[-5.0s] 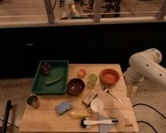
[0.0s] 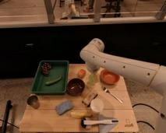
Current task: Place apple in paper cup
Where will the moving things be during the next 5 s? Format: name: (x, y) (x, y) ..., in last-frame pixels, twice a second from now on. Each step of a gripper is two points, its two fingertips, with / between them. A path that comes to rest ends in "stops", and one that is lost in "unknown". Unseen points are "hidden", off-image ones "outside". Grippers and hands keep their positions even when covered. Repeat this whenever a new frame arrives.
robot's right gripper: (95, 83)/(88, 68) (93, 83)/(85, 68) (92, 83)/(84, 69) (92, 83)/(85, 71) (92, 79)/(90, 76) (91, 80)/(87, 74) (92, 81)/(84, 67) (90, 79)/(81, 66) (89, 78)/(80, 64) (88, 77)/(81, 63) (87, 76)/(80, 62)

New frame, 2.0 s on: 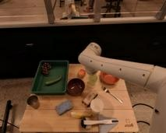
robot's right gripper: (92, 79)/(90, 76) (91, 80)/(87, 74) (92, 81)/(84, 67) (90, 79)/(81, 66) (89, 78)/(80, 64) (88, 77)/(81, 63) (87, 76)/(80, 62) (85, 75)/(78, 61) (83, 74)/(76, 62) (82, 77)/(75, 64) (82, 79)/(76, 66)

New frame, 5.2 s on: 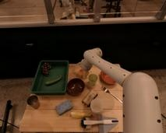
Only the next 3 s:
red apple: (82, 73) (82, 73) (82, 72) (83, 71) (84, 70) (85, 69) (85, 68)
robot's right gripper: (83, 80)/(77, 67) (83, 81)/(77, 69) (81, 78)/(79, 73) (81, 72)/(80, 71) (81, 70)/(80, 69) (82, 70)/(82, 69) (82, 71)/(82, 70)

